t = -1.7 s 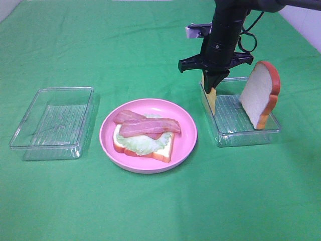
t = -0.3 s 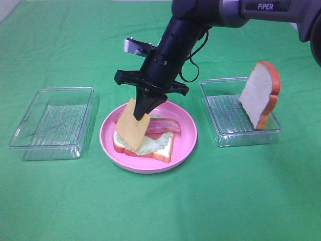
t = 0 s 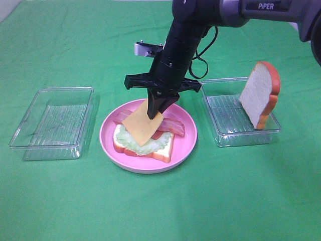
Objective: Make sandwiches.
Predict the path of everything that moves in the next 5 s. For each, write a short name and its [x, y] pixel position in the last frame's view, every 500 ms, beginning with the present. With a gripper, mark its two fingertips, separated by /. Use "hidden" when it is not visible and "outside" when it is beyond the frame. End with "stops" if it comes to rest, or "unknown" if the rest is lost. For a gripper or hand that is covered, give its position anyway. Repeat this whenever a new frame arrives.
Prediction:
yellow cheese slice: [142, 122] [145, 126] [145, 127] stops
white bread slice: [260, 94] [260, 94] [260, 94] [260, 94] [260, 94] [261, 92] [238, 81] [207, 81] [179, 96] [151, 112] [144, 119]
black robot gripper: [151, 119]/[155, 116] [160, 96]/[186, 91] [194, 84]/[228, 80] [240, 78]/[276, 76] [255, 86]/[286, 85] [263, 87]/[279, 85] [246, 75]/[258, 74] [216, 74]/[229, 77] [186, 89]/[200, 96] [155, 104]/[171, 116] [153, 118]/[180, 129]

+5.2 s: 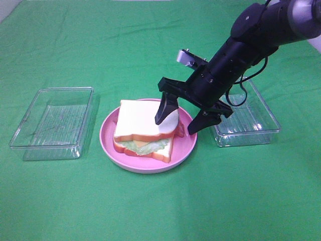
black robot gripper: [157, 124]/[191, 134] [202, 92]/[241, 90] [242, 89]/[286, 83] outside outside outside outside outside outside outside outside

